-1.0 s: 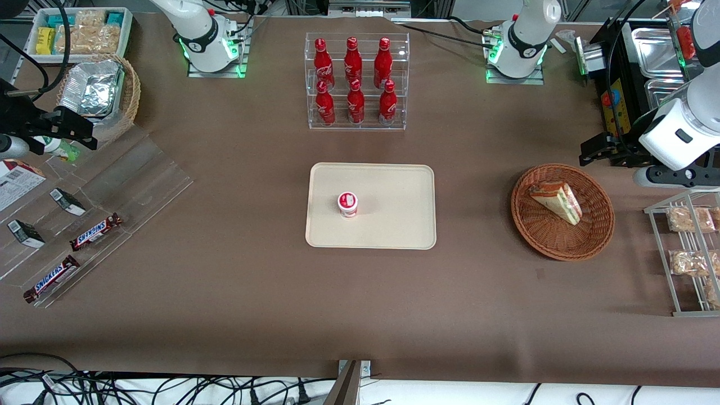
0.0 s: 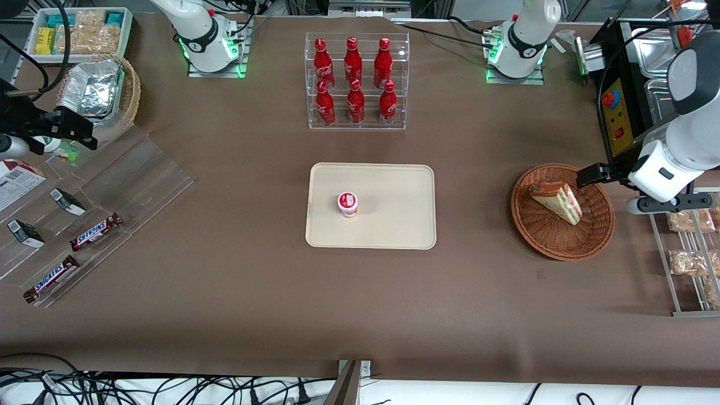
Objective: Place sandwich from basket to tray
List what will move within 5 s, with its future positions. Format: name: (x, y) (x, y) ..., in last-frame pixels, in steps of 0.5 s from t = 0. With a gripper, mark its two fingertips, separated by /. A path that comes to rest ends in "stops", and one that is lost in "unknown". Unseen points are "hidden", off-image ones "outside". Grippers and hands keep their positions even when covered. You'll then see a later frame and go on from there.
wrapped triangular sandwich: (558, 201) (558, 201) (558, 201) (558, 201) (558, 201) (558, 202) (560, 203) (566, 209) (571, 215) (548, 207) (486, 203)
gripper: (579, 184)/(619, 181) (572, 201)/(604, 188) (567, 207)/(591, 188) (556, 204)/(577, 183) (552, 208)/(572, 186) (549, 206)/(567, 184) (553, 203)/(560, 193) (562, 207)/(566, 201) (567, 209)/(572, 204) (544, 199)/(551, 194) (481, 190)/(489, 188)

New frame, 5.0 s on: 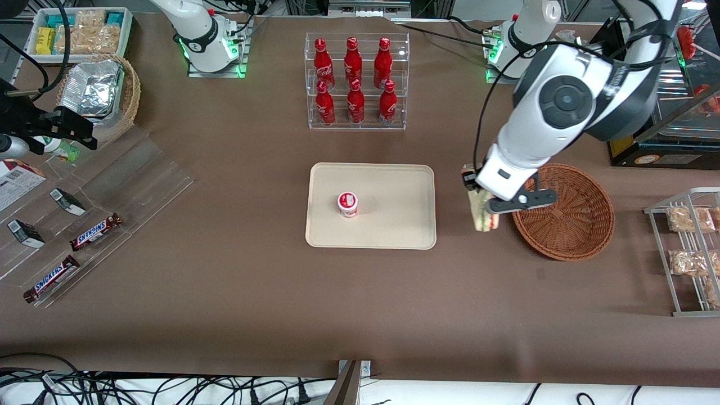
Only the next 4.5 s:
wrapped triangular sandwich: (481, 202) (434, 201) (414, 205) (404, 206) stops
gripper: (477, 190)/(485, 188) (429, 183)/(437, 183) (413, 191)/(420, 192) (401, 196)/(408, 197) (401, 196)/(406, 197) (395, 196)/(413, 197) (398, 207)/(430, 206) (444, 219)/(479, 209) (483, 224)/(518, 209) (529, 205)/(568, 195)

